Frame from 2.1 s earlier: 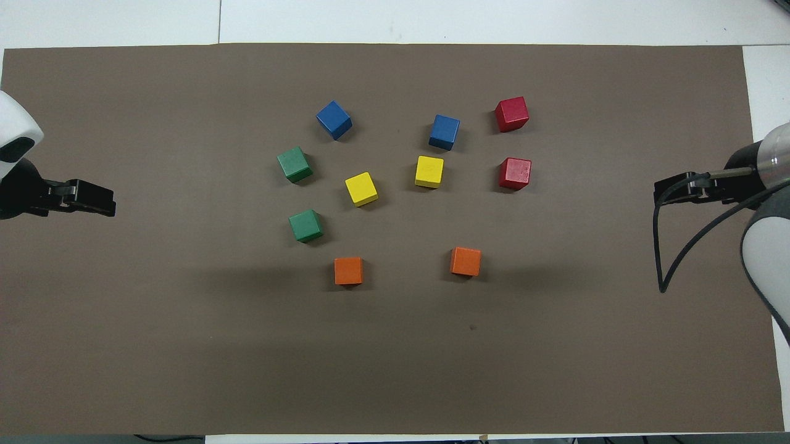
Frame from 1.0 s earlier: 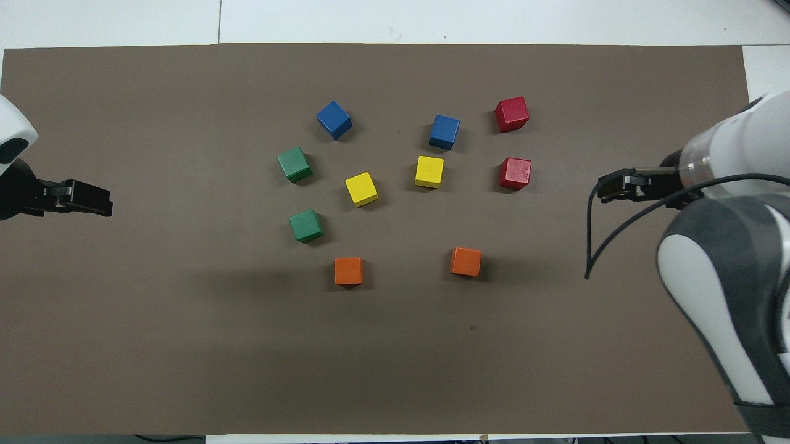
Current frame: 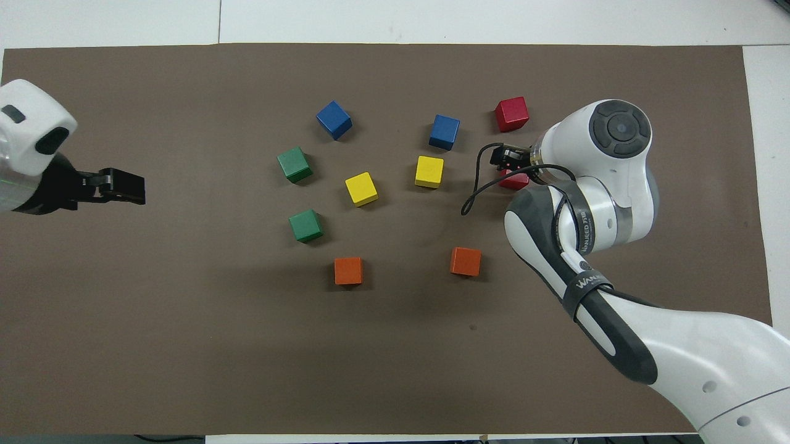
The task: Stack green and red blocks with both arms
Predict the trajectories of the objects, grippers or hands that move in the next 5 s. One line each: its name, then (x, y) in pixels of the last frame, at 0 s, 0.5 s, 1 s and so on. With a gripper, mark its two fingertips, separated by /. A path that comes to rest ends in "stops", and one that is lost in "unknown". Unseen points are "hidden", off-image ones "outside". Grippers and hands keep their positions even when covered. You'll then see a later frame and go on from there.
green block: (305, 226) (305, 226) (305, 226) (296, 225) (252, 219) (202, 212) (196, 215) stops
red block: (515, 174) (515, 174) (521, 173) (556, 175) (627, 194) stops
robot's left gripper: (137, 196)/(73, 201) (291, 189)/(242, 200) (323, 212)/(281, 225) (320, 217)/(292, 231) (283, 217)/(259, 222) (211, 206)/(186, 208) (212, 212)/(187, 213) (211, 195)/(167, 197) (287, 157)/(243, 169) (308, 145)/(267, 161) (320, 155)/(283, 174)
robot's right gripper: (544, 179)/(502, 165) (535, 177)/(495, 164) (524, 175)/(501, 168) (577, 169)/(551, 169) (644, 191)/(619, 195) (641, 198)/(616, 202) (652, 186)/(609, 194) (600, 131)/(554, 138) (544, 110)/(500, 115) (531, 108)/(489, 111) (530, 107)/(489, 110)

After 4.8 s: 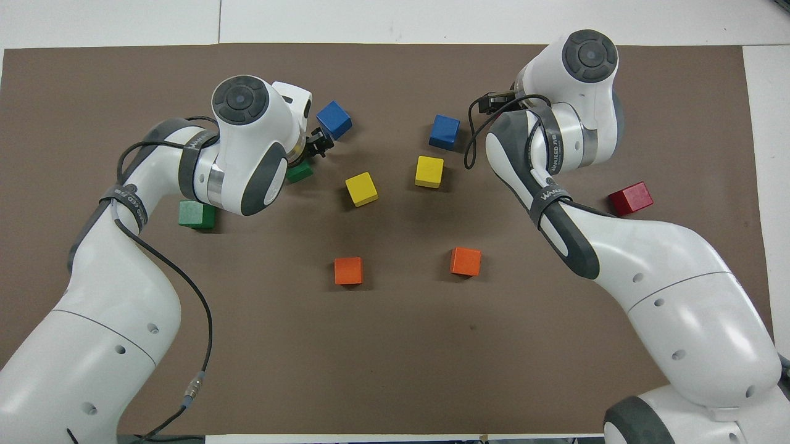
green block: (294, 164) (288, 167) (195, 172) (184, 191) (178, 201) (178, 204) stops
red block: hidden hidden hidden (632, 163) (636, 183) (639, 193) stops
robot's left gripper: (318, 151)/(281, 170) (310, 160)/(285, 173) (210, 171)/(183, 175) (196, 197)/(170, 197) (194, 202)/(167, 201) (196, 208)/(169, 208) (198, 210)/(172, 209) (206, 211)/(161, 210) (160, 196)/(105, 196) (134, 213)/(71, 213) (136, 218)/(74, 218)
robot's right gripper: (531, 105)/(490, 109) (521, 106)/(495, 108) (538, 106)/(513, 109) (634, 142)/(608, 147) (648, 173)/(623, 182) (650, 172)/(626, 182) (648, 175)/(624, 184) (656, 177)/(616, 193) (675, 160)/(632, 178) (725, 183)/(671, 196) (737, 193)/(679, 207)

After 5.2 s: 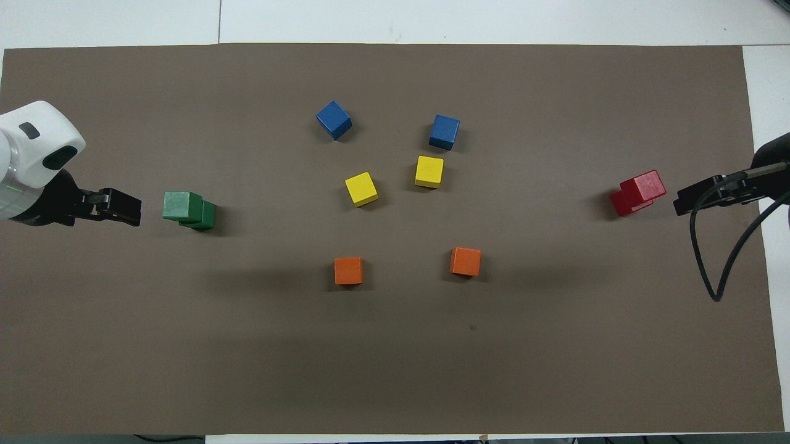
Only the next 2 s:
robot's left gripper: (133, 217)/(71, 218) (124, 217)/(61, 218) (119, 212)/(55, 214) (115, 208)/(50, 210) unknown
robot's right gripper: (739, 197)/(679, 208) (752, 194)/(689, 205) (746, 182)/(681, 187) (746, 182)/(681, 188) unknown

